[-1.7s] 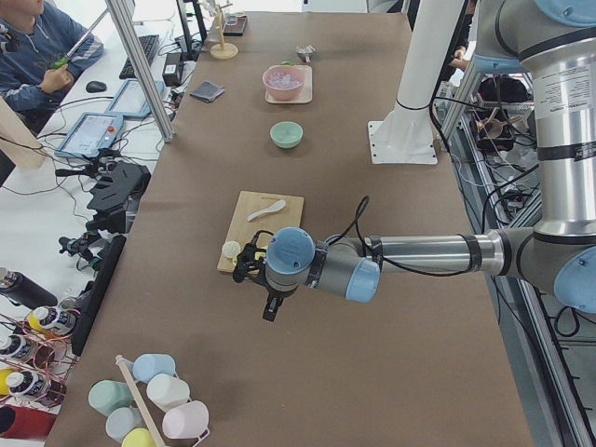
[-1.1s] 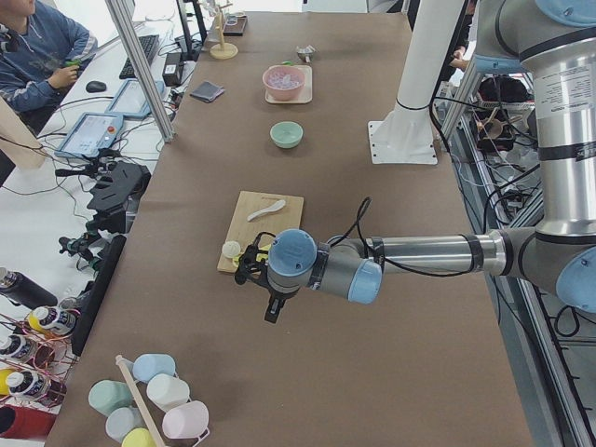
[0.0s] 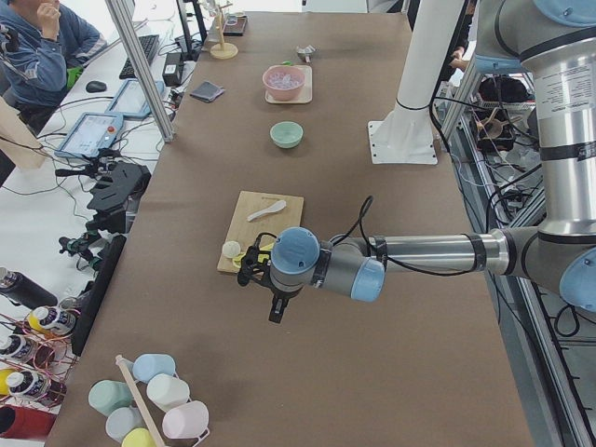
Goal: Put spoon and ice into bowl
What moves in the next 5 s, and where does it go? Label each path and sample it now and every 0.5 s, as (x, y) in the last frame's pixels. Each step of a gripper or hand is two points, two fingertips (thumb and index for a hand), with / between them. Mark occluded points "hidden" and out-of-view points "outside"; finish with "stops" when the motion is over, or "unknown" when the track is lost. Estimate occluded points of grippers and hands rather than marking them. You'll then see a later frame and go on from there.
human hand on the left: (52, 7)/(56, 4) (44, 8)/(42, 4) (38, 10)/(30, 5) (61, 31)/(63, 32) (85, 62)/(93, 65) (96, 82)/(106, 84) stops
robot's left gripper: (277, 312)/(288, 280) (276, 319)/(284, 286) (287, 319)/(293, 286) (277, 294)/(280, 260) (255, 247)/(254, 218) (255, 217)/(251, 193) (255, 209)/(251, 186) (255, 209)/(251, 187) (255, 210)/(251, 187) (255, 212)/(251, 189) (258, 214)/(253, 192)
robot's right gripper: (305, 5)/outside (306, 5)/outside (306, 6)/outside (298, 10)/(296, 3) (286, 24)/(288, 19) (280, 46)/(284, 41) (280, 66)/(286, 60) (283, 78)/(288, 72) (285, 82)/(289, 76) (286, 81)/(288, 79) (280, 80)/(282, 78)

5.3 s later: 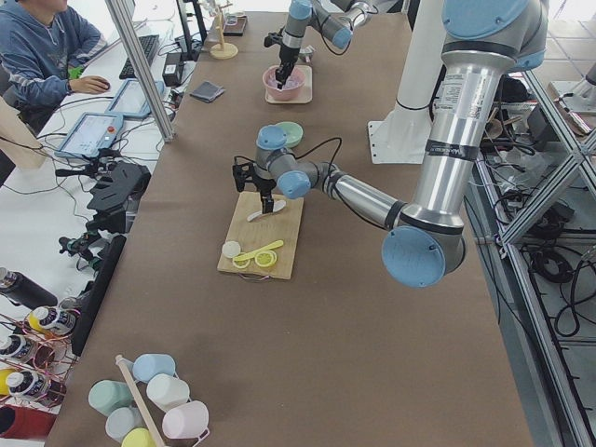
white spoon: (267, 210) (267, 210) (267, 210) (267, 210) (266, 203) (264, 197) (264, 184) (270, 142) (275, 125) (279, 134) hidden
clear ice cube: (280, 85) (280, 106) (281, 122) (283, 129) hidden hidden hidden hidden (287, 140) (287, 140) hidden
human hand on the left: (98, 81)/(110, 84) (98, 81)/(110, 84) (98, 81)/(110, 84) (98, 81)/(110, 84) (112, 68)/(124, 70) (127, 55)/(139, 56) (140, 44)/(151, 44) (141, 44)/(152, 44) (120, 31)/(130, 31) (76, 5)/(83, 5) (76, 11)/(83, 13)
robot's left gripper: (265, 212)/(260, 192) (274, 214)/(269, 195) (277, 218)/(273, 201) (274, 221)/(271, 206) (272, 216)/(270, 207) (270, 208)/(269, 206) (264, 174)/(264, 171) (274, 129)/(274, 127) (280, 124)/(280, 122) (272, 133)/(273, 117) (246, 164)/(252, 145)
robot's right gripper: (280, 89)/(283, 87) (280, 113)/(283, 112) (282, 124)/(285, 122) (281, 124)/(284, 123) (278, 124)/(288, 118) (277, 123)/(289, 117) (281, 100)/(291, 96) (279, 58)/(287, 54) (285, 38)/(291, 33) (286, 32)/(292, 28) (289, 27)/(293, 21)

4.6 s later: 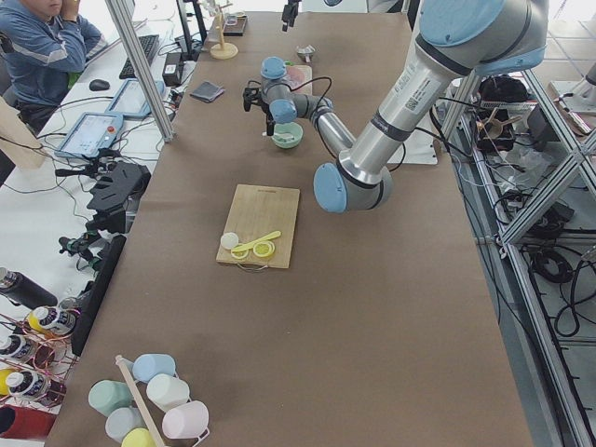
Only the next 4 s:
human hand on the left: (69, 1)/(75, 0) (77, 13)/(85, 16) (85, 25)/(93, 31) (81, 31)/(88, 37) (77, 36)/(84, 43) (73, 42)/(79, 49) (73, 53)/(81, 58) (74, 64)/(82, 68) (74, 75)/(84, 77)
robot's left gripper: (269, 136)/(270, 118) (243, 171)/(250, 152) (229, 228)/(244, 207) (250, 277)/(266, 252) (254, 285)/(269, 259) (258, 297)/(270, 266) (267, 300)/(277, 269) (267, 296)/(277, 265) (266, 294)/(277, 263)
robot's right gripper: (286, 31)/(292, 27) (289, 26)/(292, 20) (289, 21)/(289, 13) (290, 17)/(290, 8) stops

